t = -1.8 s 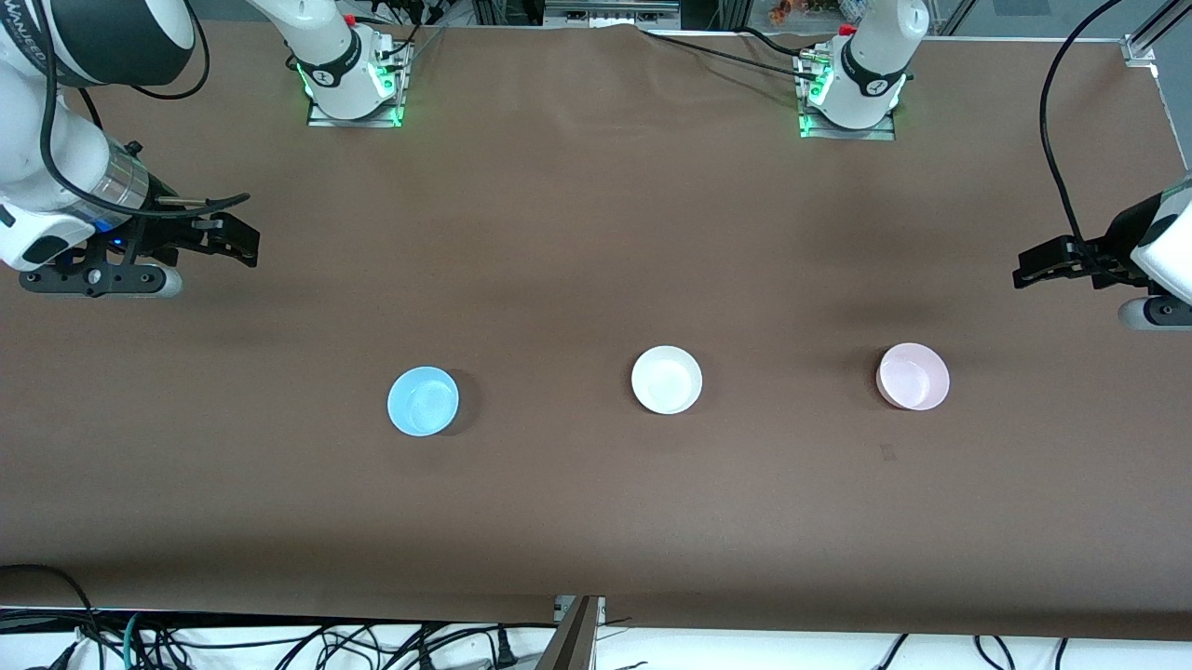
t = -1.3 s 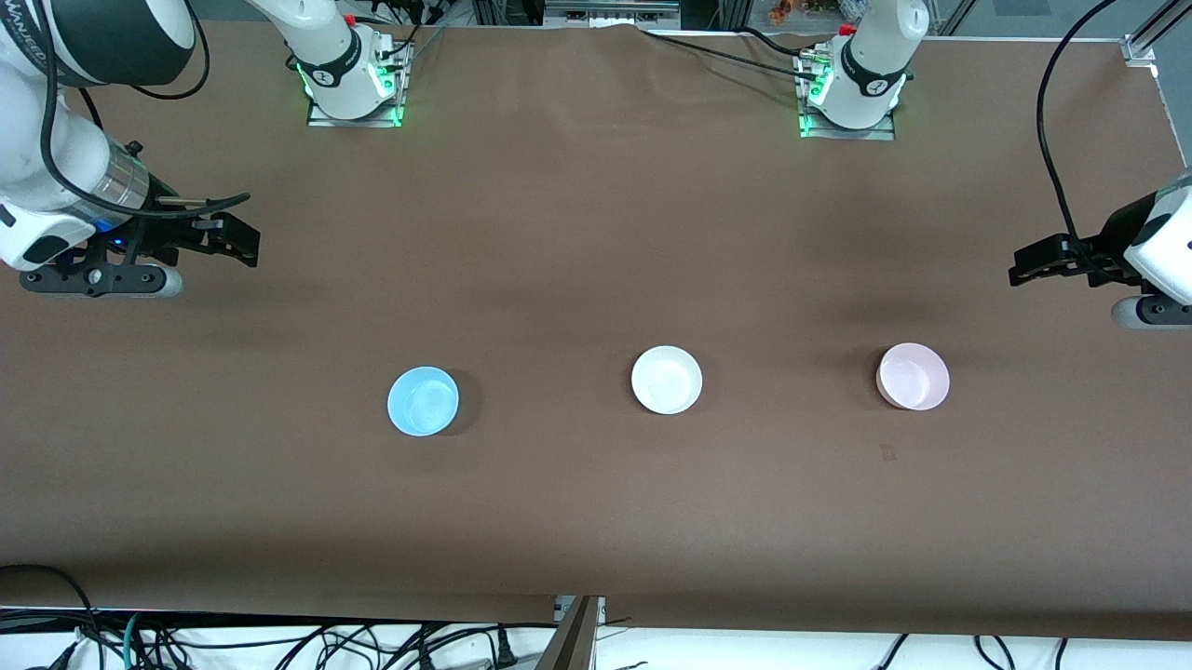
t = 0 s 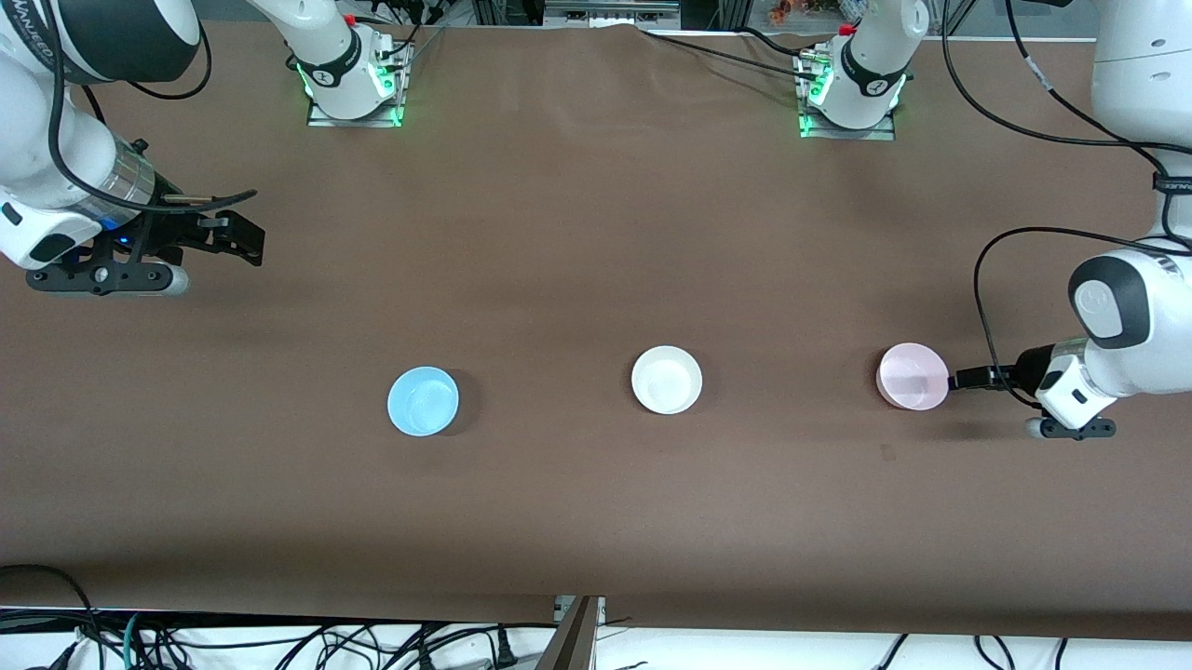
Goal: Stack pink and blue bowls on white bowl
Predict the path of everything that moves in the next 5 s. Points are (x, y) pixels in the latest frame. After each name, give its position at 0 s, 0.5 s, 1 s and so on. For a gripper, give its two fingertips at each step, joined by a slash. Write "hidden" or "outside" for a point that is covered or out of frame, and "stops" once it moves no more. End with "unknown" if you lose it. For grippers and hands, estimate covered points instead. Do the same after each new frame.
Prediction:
pink bowl: (913, 376) (910, 374) (907, 372) (870, 376) (793, 388) (710, 380) (674, 379) stops
blue bowl: (423, 400) (423, 400) (423, 400) (423, 400) (423, 400) (423, 400) (423, 400) (423, 400) (431, 402) (462, 402) (520, 395)
robot's left gripper: (951, 385)/(995, 385) (929, 373)/(969, 375) (929, 372)/(947, 374) (929, 377)/(931, 377) (829, 389)/(830, 389) (729, 376)/(730, 376) (700, 373)/(701, 373) (699, 375)/(700, 375) (703, 376)/(705, 376) (699, 376)/(700, 376) (692, 380)/(716, 376)
robot's right gripper: (182, 260)/(255, 260) (182, 260)/(255, 260) (181, 260)/(254, 260) (181, 260)/(254, 260) (196, 287)/(267, 286) (279, 352)/(339, 349) (357, 404)/(406, 400) (385, 405)/(408, 403) (392, 406)/(406, 405) (424, 405)/(425, 405) (485, 392)/(487, 392)

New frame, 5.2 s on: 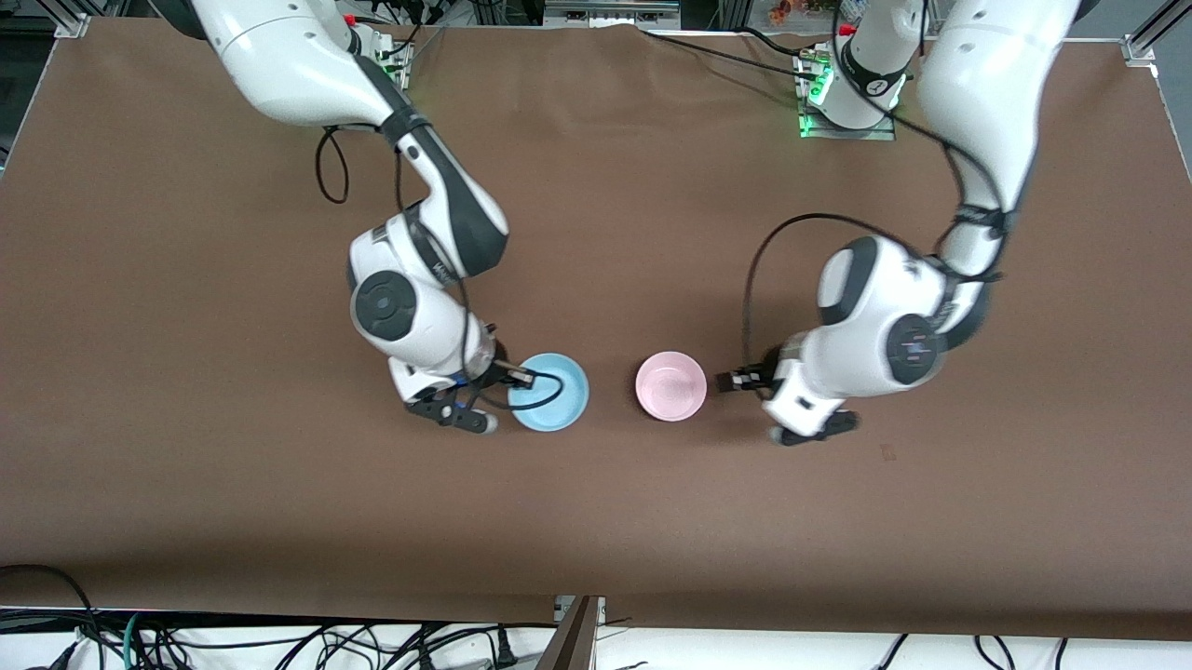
blue bowl: (548, 391) (643, 383) (659, 381) (672, 380) stops
robot's left gripper: (720, 383)/(761, 374) (894, 363)/(957, 360) (1006, 284)/(1079, 281) (1017, 283)/(1089, 278) (1011, 283)/(1082, 279) stops
robot's right gripper: (515, 384)/(516, 384) (614, 368)/(615, 368) (640, 364)/(641, 364) (646, 361)/(647, 361) (644, 363)/(645, 364) (645, 362)/(646, 362) (637, 364)/(649, 371) (592, 379)/(638, 401) (460, 368)/(519, 384) (309, 332)/(376, 337) (208, 274)/(279, 270)

